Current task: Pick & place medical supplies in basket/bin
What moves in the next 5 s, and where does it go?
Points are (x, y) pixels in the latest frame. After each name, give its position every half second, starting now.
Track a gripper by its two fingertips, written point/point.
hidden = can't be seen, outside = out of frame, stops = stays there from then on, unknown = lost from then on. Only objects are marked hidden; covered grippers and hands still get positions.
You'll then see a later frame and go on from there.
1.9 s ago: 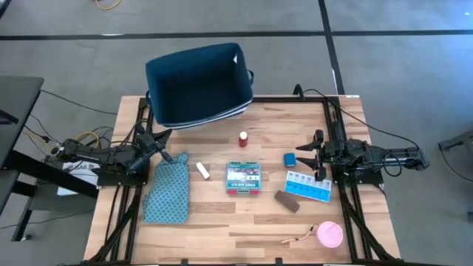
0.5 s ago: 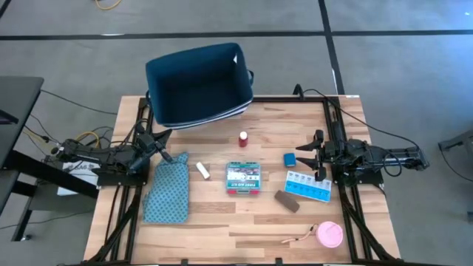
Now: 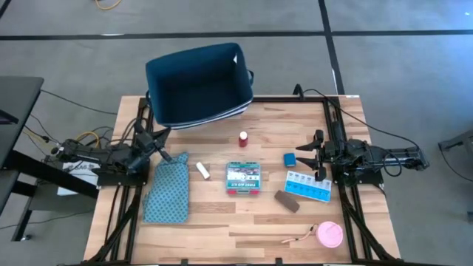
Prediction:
small white roll: (202, 171) (202, 171) (202, 171) (202, 171) (202, 171) (202, 171) (202, 171) (203, 170) (211, 168) (216, 119) (211, 95)
robot's left gripper: (171, 128)/(171, 128) (175, 138)/(175, 138) (183, 142)/(183, 143) (191, 143)/(192, 148) (202, 145)/(203, 150) (205, 162)/(205, 167) (205, 169)/(205, 176) (204, 166)/(204, 173) (212, 167)/(212, 170) (223, 115)/(225, 118) (202, 81)/(205, 83)

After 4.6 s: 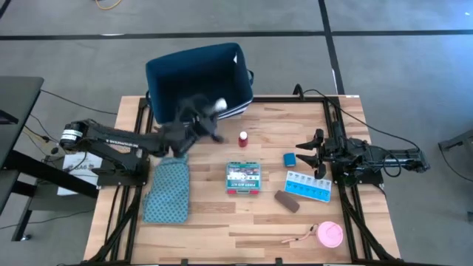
small white roll: (217, 107) (209, 92) (205, 83) hidden (213, 107) stops
robot's left gripper: (217, 98)/(220, 101) (206, 84)/(208, 87) (204, 87)/(208, 91) (205, 77)/(211, 84) (222, 56)/(229, 66) (223, 63)/(231, 73) (213, 87)/(219, 99) (198, 100)/(204, 112) (197, 106)/(203, 117) stops
robot's right gripper: (295, 155)/(296, 146) (295, 155)/(296, 146) (298, 154)/(297, 146) (300, 151)/(300, 142) (309, 145)/(309, 135) (279, 141)/(281, 129) (256, 141)/(259, 132) (240, 145)/(245, 136) (234, 138)/(239, 129) (237, 140)/(242, 131) (237, 138)/(239, 135)

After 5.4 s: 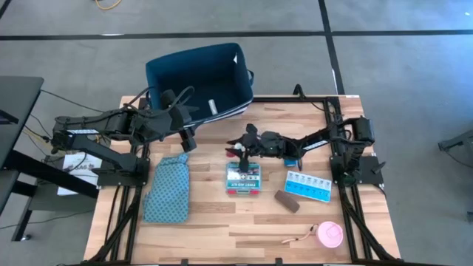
robot's left gripper: (199, 109)/(204, 120) (199, 109)/(204, 120) (198, 109)/(204, 120) (197, 110)/(202, 121) (196, 111)/(202, 122) (194, 111)/(200, 122) (194, 118)/(200, 128) (196, 114)/(203, 124) (195, 111)/(202, 121) stops
robot's right gripper: (225, 149)/(226, 143) (230, 111)/(231, 105) (227, 78)/(230, 74) (217, 86)/(220, 80) (216, 88)/(220, 77) (257, 116)/(259, 107) (280, 135)/(283, 123) (299, 152)/(302, 141) (293, 156)/(300, 147) (288, 158)/(297, 151) (287, 161)/(295, 155)

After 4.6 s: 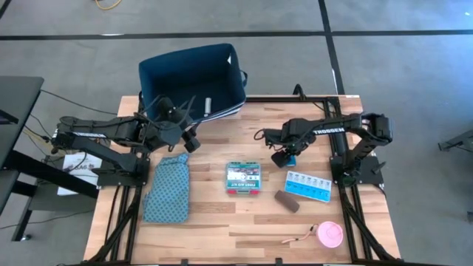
small blue box: (290, 160) (290, 160) (290, 159) (290, 158) hidden hidden (279, 149) hidden hidden (279, 152) hidden
robot's right gripper: (288, 159)/(296, 152) (287, 161)/(294, 155) (287, 163)/(295, 158) (286, 159)/(294, 154) (284, 161)/(289, 156) (271, 165)/(271, 165) (275, 168)/(276, 165) (276, 158)/(280, 150) (277, 161)/(280, 151) (276, 163)/(279, 153) (278, 170)/(278, 159)

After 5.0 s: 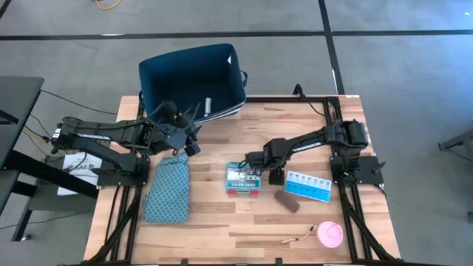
small blue box: hidden hidden hidden (278, 150) (278, 150) (279, 150) (279, 151) hidden (217, 84) (215, 86) hidden
robot's left gripper: (195, 115)/(201, 125) (195, 115)/(201, 125) (197, 117)/(203, 127) (198, 118)/(203, 128) (198, 118)/(203, 128) (198, 118)/(203, 128) (198, 118)/(203, 128) (197, 118)/(203, 128) (196, 125)/(201, 135) (195, 130)/(200, 140) (194, 129)/(199, 138)
robot's right gripper: (278, 170)/(278, 159) (282, 165)/(282, 155) (281, 154)/(281, 144) (276, 154)/(276, 144) (276, 156)/(277, 146) (275, 156)/(277, 147) (271, 155)/(272, 149) (248, 125)/(250, 117) (214, 86)/(218, 78) (212, 93)/(216, 82) (219, 92)/(224, 80)

